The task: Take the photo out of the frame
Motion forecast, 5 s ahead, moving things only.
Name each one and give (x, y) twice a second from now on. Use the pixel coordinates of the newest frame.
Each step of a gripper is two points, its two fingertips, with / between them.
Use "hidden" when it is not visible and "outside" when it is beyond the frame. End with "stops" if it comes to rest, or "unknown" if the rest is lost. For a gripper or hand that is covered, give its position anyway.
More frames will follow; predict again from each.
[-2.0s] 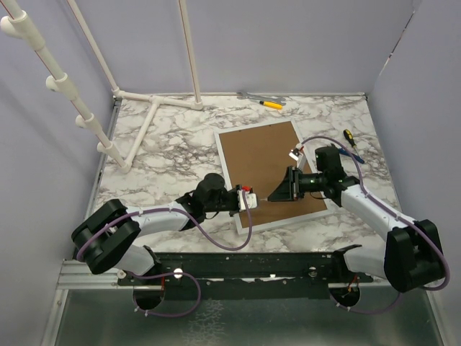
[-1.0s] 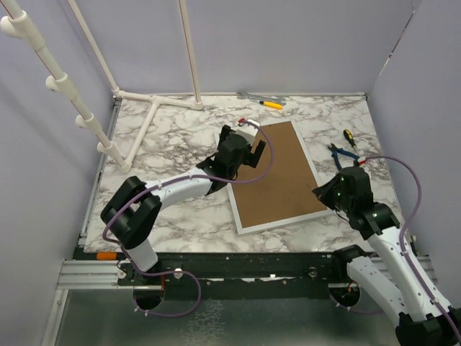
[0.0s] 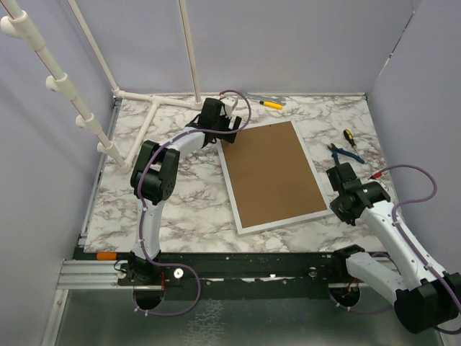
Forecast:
white picture frame with brown backing: (270, 173) (270, 173) (270, 173) (268, 169) (263, 167) (252, 166) (246, 166) (246, 166) (246, 166) (255, 168) (273, 174)
thin clear-handled screwdriver: hidden hidden hidden hidden hidden hidden hidden hidden hidden (311, 172) (293, 162)
robot's left gripper: (217, 127)/(235, 135) (217, 118)/(231, 121) (217, 117)/(222, 117) (220, 125)/(220, 125) (205, 143)/(205, 143) (200, 175)/(200, 175) (188, 176)/(188, 176) (178, 161)/(178, 161) (177, 163)/(177, 163) (191, 174)/(191, 174) (215, 192)/(215, 192)
robot's right gripper: (340, 213)/(341, 214) (332, 215)/(333, 216) (330, 214)/(332, 215) (328, 207)/(329, 208) (326, 197)/(327, 198) (316, 175)/(317, 175) (309, 154)/(310, 155) (316, 176)/(317, 177) (313, 179)/(314, 180) (312, 170)/(313, 171) (286, 161)/(287, 161)

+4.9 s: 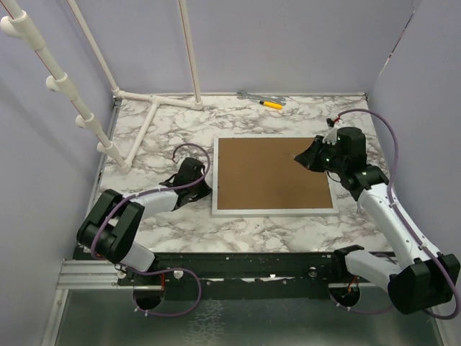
thin clear-handled screwdriver: (299, 159) (269, 178) (253, 189) (248, 190) (244, 190) stops
robot's left gripper: (211, 190)/(211, 190) (215, 192)/(218, 191) (217, 192)/(221, 190) (221, 190)/(225, 189) (219, 190)/(223, 189) (218, 193)/(221, 192) (217, 192)/(219, 192) (218, 191)/(221, 190) stops
robot's right gripper: (297, 159)/(299, 159) (267, 182)/(268, 183) (255, 191)/(256, 191) (253, 189)/(253, 189) (250, 189)/(250, 189) stops

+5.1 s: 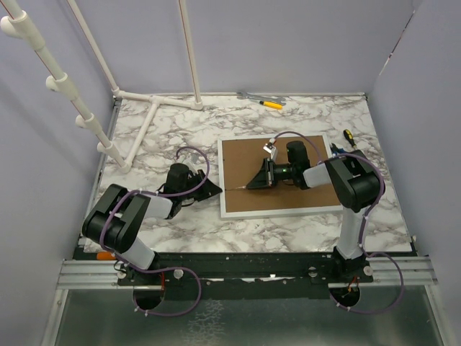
thin clear-handled screwdriver: (241, 187) (241, 186) (238, 183) (234, 182) (232, 181) (237, 184) (247, 164) (247, 154) (246, 155) stops
robot's left gripper: (221, 190)/(222, 190) (223, 190)/(223, 190) (224, 190)/(225, 190) (224, 190)/(225, 190) (224, 190)/(225, 190) (224, 191)/(225, 190) (222, 190)/(223, 189) (215, 168)/(221, 165) (217, 164)/(222, 162) (220, 163)/(224, 161) (222, 163)/(224, 162)
robot's right gripper: (246, 187)/(247, 188) (245, 185)/(246, 185) (240, 183)/(241, 183) (232, 182)/(233, 182) (228, 183)/(230, 183) (234, 185)/(235, 185) (253, 164)/(254, 164) (249, 153)/(250, 154) (252, 155)/(252, 155) (251, 158)/(251, 158) (251, 159)/(251, 159)

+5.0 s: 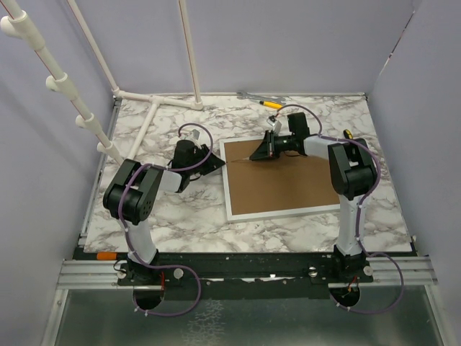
thin clear-handled screwdriver: (246, 159) (244, 159) (243, 159) (243, 159) (242, 158) (242, 157) (241, 156) (241, 156) (241, 154) (239, 153) (236, 153)
robot's right gripper: (251, 159)/(251, 159) (249, 159)/(249, 159) (247, 160)/(248, 160) (247, 159)/(247, 160) (246, 158)/(247, 159) (245, 158)/(246, 158) (245, 157)/(245, 158) (244, 156)/(244, 157) (243, 154)/(243, 154) (240, 153)/(241, 153) (236, 152)/(238, 152)

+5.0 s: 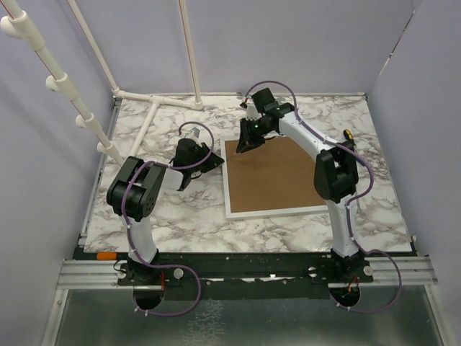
white picture frame with brown backing: (281, 173) (282, 174) (282, 174) (282, 174) (284, 175) (285, 175) (285, 175) (281, 174) (261, 169) (252, 166) (249, 164)
thin clear-handled screwdriver: (236, 153) (233, 153) (231, 153) (231, 155) (238, 156) (255, 146) (272, 148) (287, 151) (301, 154) (313, 157) (323, 162)
robot's left gripper: (223, 161)/(224, 160) (224, 161)/(225, 161) (224, 162)/(225, 161) (224, 162)/(225, 161) (224, 164)/(225, 164) (221, 161)/(225, 158) (220, 178)/(237, 174) (225, 174)/(229, 173) (202, 162)/(205, 161) (188, 156)/(195, 154) (181, 163)/(196, 155)
robot's right gripper: (236, 152)/(238, 152) (232, 153)/(234, 153) (229, 153)/(231, 153) (228, 154)/(229, 154) (237, 158)/(239, 158) (257, 149)/(259, 149) (282, 149)/(283, 149) (289, 151)/(291, 151) (302, 151)/(304, 152) (320, 152)/(322, 153) (324, 163)/(325, 164)

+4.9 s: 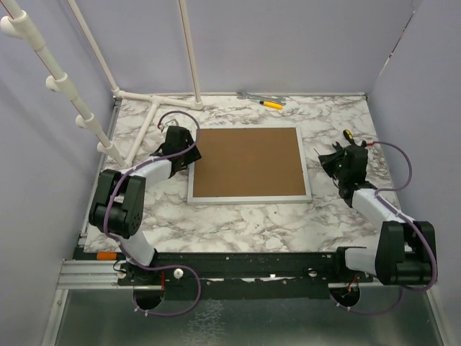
thin clear-handled screwdriver: (322, 159) (325, 168) (328, 171) (324, 173) (322, 174) (326, 173) (330, 169) (326, 168) hidden hidden hidden
robot's left gripper: (183, 160)/(197, 154) (172, 172)/(191, 160) (176, 176)/(194, 165) (182, 180)/(199, 169) (184, 179)/(201, 169) (183, 178)/(200, 167) (184, 181)/(201, 171) (185, 179)/(195, 174) (184, 179)/(197, 173) (185, 189)/(194, 186) (187, 189)/(193, 187)
robot's right gripper: (323, 158)/(324, 159) (326, 164)/(326, 166) (328, 167)/(330, 172) (332, 167)/(338, 182) (330, 167)/(330, 167) (327, 176)/(327, 176) (331, 171)/(333, 172) (304, 157)/(307, 159) (281, 162)/(287, 162) (252, 182)/(265, 174) (253, 178)/(266, 170)

